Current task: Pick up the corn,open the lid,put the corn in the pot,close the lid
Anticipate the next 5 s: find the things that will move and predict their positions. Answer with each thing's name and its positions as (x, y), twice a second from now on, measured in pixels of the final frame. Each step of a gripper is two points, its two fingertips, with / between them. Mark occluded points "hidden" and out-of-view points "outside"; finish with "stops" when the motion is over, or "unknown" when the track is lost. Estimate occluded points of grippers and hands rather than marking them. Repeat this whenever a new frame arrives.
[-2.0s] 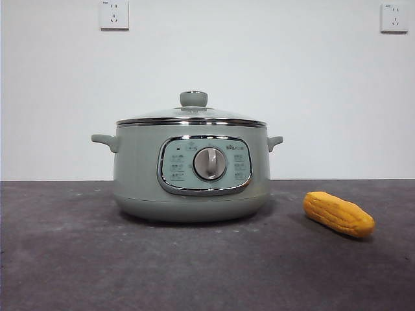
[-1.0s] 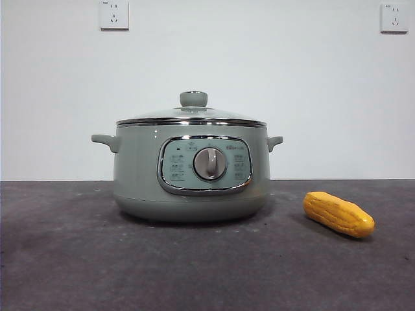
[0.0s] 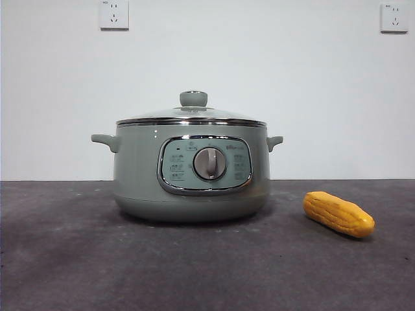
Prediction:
yellow corn cob: (338, 214) (338, 214) (339, 214) (342, 202) (361, 73) hidden hidden hidden hidden hidden (287, 3)
glass pot lid with knob: (192, 113) (192, 113) (192, 113) (192, 113) (192, 113) (192, 113) (192, 113) (192, 113) (182, 90) (156, 34) hidden
left gripper: outside outside outside outside outside (157, 54)/(198, 34) (171, 97)/(212, 89) (177, 107)/(212, 102) (181, 106)/(207, 103) outside outside
right gripper: outside (331, 160)/(392, 173) (324, 224)/(372, 223) (341, 217)/(374, 210) (360, 88)/(392, 81) outside outside outside outside outside (279, 5)/(295, 21)

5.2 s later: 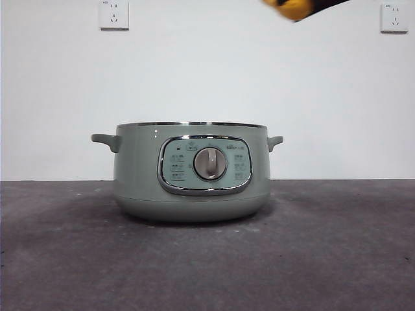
yellow corn cob: (287, 3) (198, 88) hidden hidden hidden hidden hidden hidden hidden hidden hidden
glass pot lid with knob: hidden (27, 0) (16, 0) (16, 0) (19, 0) (55, 8) (120, 30) (183, 80) (193, 110) (191, 113) (191, 113)
left gripper: outside outside outside outside outside outside outside (169, 62)/(199, 59) (182, 100)/(209, 98) (180, 105)/(207, 103) (168, 70)/(201, 59)
right gripper: (279, 5)/(295, 21) (191, 97)/(212, 102) (180, 150)/(204, 149) (178, 172)/(212, 170) (177, 150)/(216, 151) outside outside outside outside outside outside

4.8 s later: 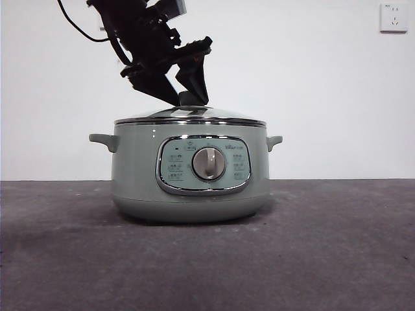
left gripper: (180, 105)/(207, 103) (154, 29)/(194, 6) outside outside outside outside outside outside outside outside outside

